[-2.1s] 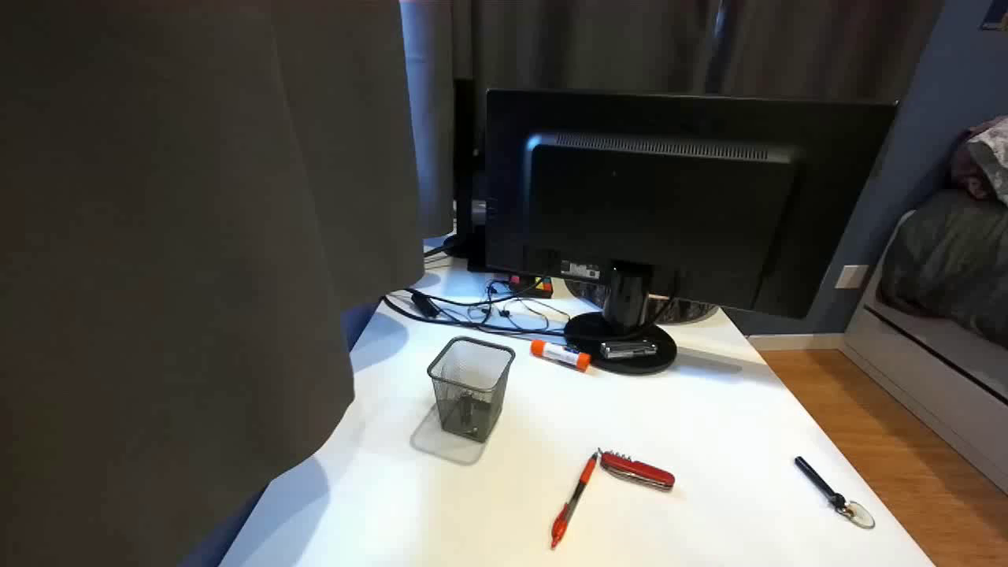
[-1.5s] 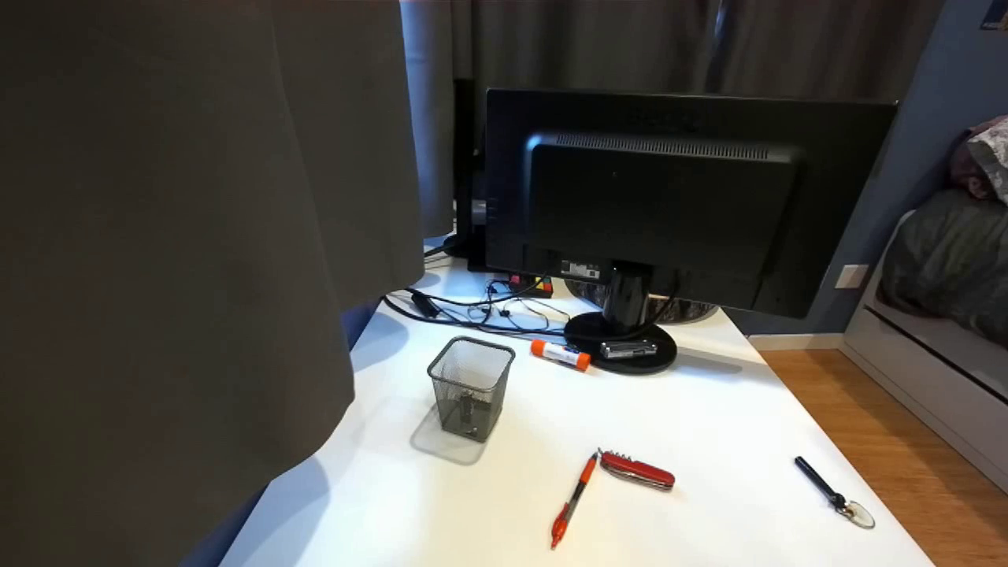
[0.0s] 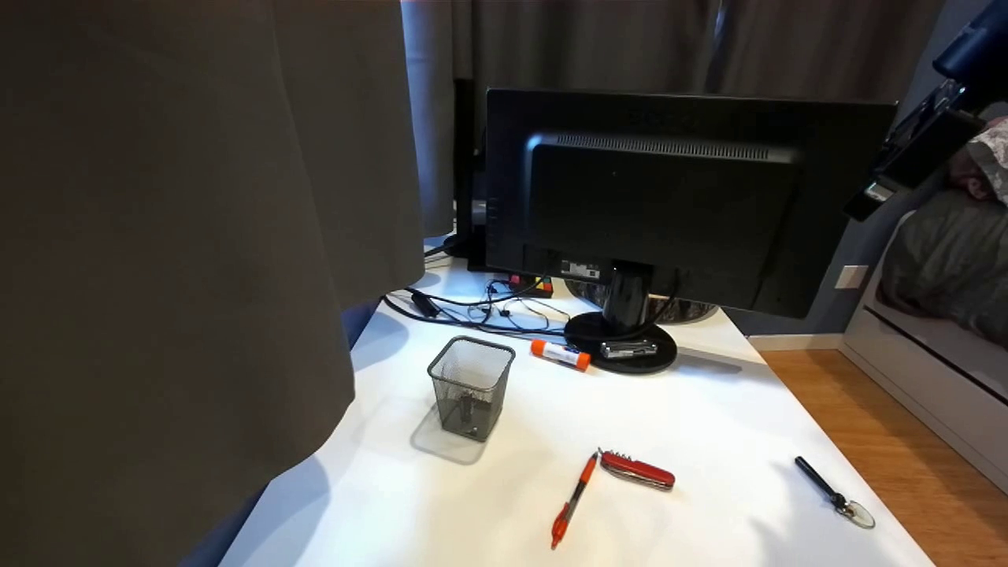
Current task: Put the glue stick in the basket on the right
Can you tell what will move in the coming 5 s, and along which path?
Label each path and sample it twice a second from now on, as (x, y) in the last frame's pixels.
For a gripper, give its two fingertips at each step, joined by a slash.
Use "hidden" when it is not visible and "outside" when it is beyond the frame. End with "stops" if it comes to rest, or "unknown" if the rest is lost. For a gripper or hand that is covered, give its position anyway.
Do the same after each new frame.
gripper: (861, 185)/(849, 214) (768, 205)/(752, 236) (655, 238)/(636, 274) (617, 282)/(595, 318) (591, 274)/(567, 307) (566, 296)/(543, 327) (559, 321)/(537, 348) (561, 332)/(537, 361) (560, 333)/(538, 361) (548, 333)/(532, 355) (542, 331)/(529, 349)

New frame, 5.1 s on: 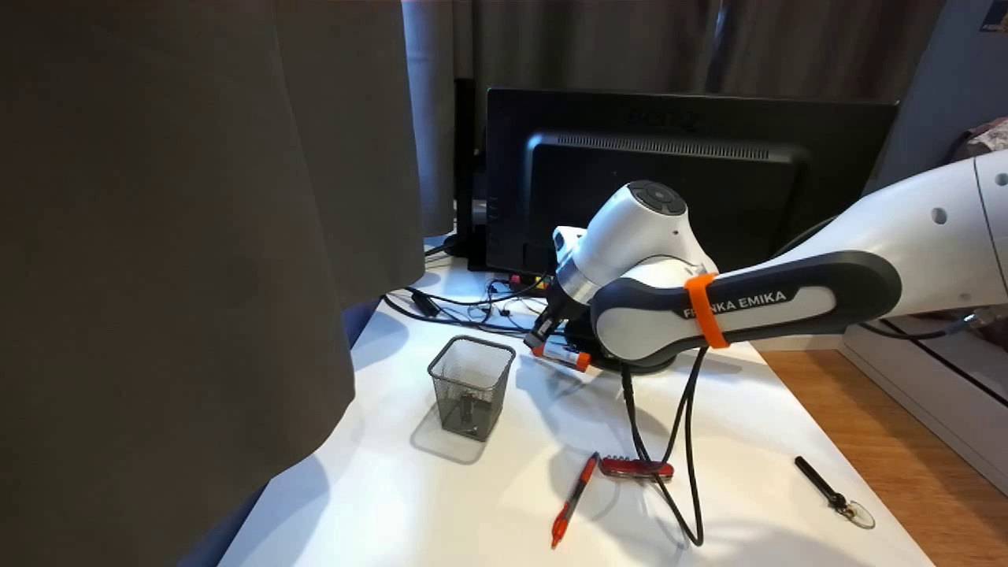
orange and white glue stick: (561, 354) (562, 354) (562, 353) (548, 342) (528, 318) (497, 286) (501, 309) (508, 337) (468, 321) (463, 388) (464, 395)
gripper: (540, 330)/(529, 344) (540, 333)/(531, 344) (545, 330)/(528, 348) (541, 344)/(532, 352) (510, 307)/(500, 314) (472, 272)/(465, 279) (449, 314)/(446, 322) (476, 331)/(477, 340) (437, 304)/(434, 313) (427, 295)/(420, 310) (448, 266)/(436, 291)

